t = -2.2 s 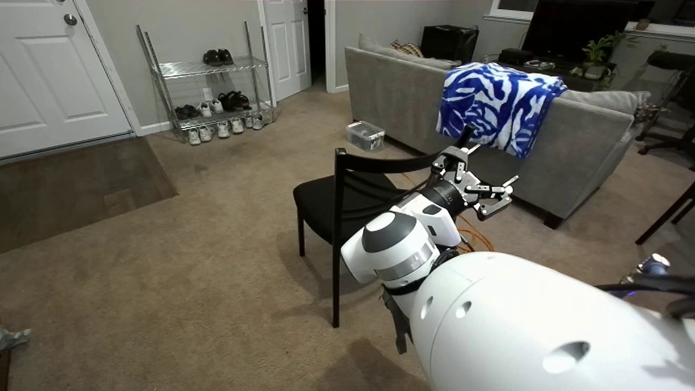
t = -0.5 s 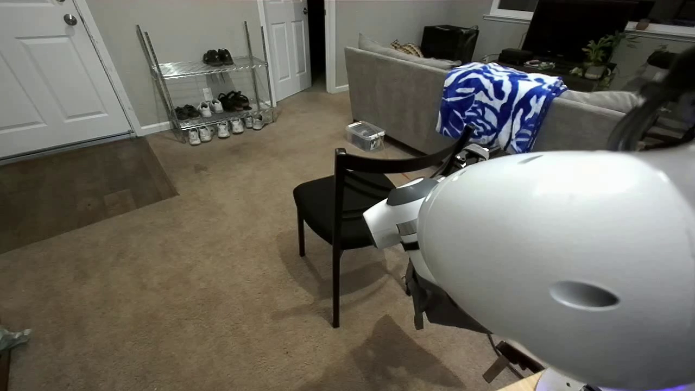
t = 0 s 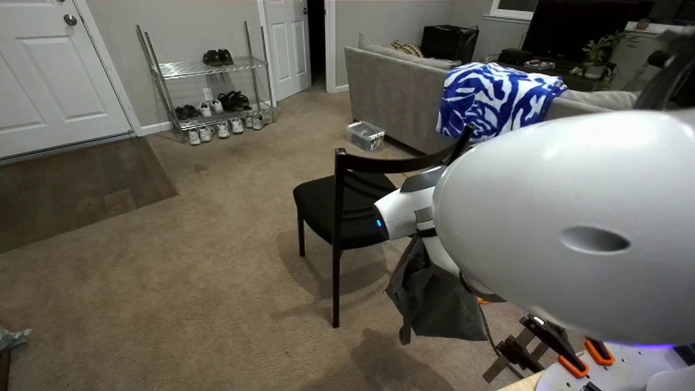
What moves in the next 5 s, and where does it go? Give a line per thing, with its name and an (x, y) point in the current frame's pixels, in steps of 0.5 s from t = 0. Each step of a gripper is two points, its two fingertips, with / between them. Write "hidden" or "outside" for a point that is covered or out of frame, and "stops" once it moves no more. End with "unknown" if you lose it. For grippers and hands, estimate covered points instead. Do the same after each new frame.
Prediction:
dark gray fabric bag: (438, 291) (455, 273) (456, 268) (461, 271) (465, 264) (464, 261) (463, 258) (465, 254) (467, 251) (454, 249) (445, 250)
gripper: (532, 175)/(502, 149) (533, 173)/(503, 150) (543, 174)/(514, 152) (550, 176)/(521, 152) (550, 165)/(522, 137) (552, 163)/(522, 135) (551, 165)/(521, 137) (583, 131)/(552, 101) (585, 114)/(553, 83) (559, 123)/(528, 95) (537, 135)/(508, 110)

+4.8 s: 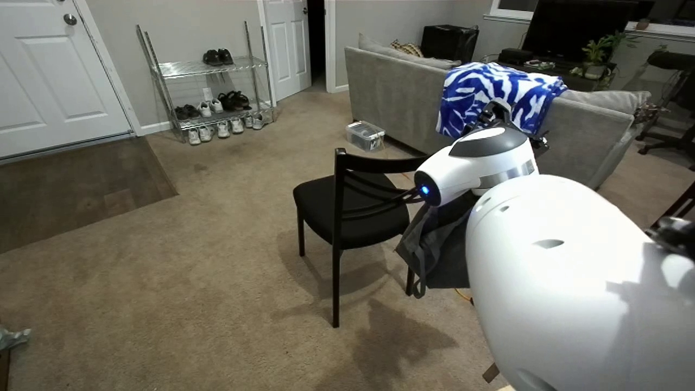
dark gray fabric bag: (443, 245) (448, 256) (458, 243) (475, 241) (474, 233) (477, 226) (496, 226) (512, 223) (478, 182) (478, 177) (474, 195)
gripper: (544, 131)/(515, 105) (532, 141)/(504, 117) (551, 133)/(525, 109) (548, 135)/(523, 112) (554, 134)/(530, 111) (570, 110)/(549, 83) (589, 135)/(570, 109) (580, 113)/(561, 89) (550, 55)/(529, 29) (522, 49)/(498, 25) (483, 69)/(456, 47)

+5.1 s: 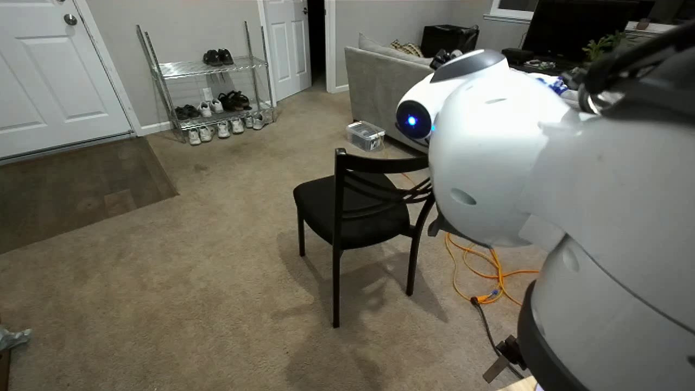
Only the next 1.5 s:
dark gray fabric bag: (474, 198) (460, 234) (458, 246) (458, 250)
gripper: (483, 79)/(456, 57) (492, 152)/(465, 132) (496, 178)/(470, 159) (509, 194)/(484, 174)

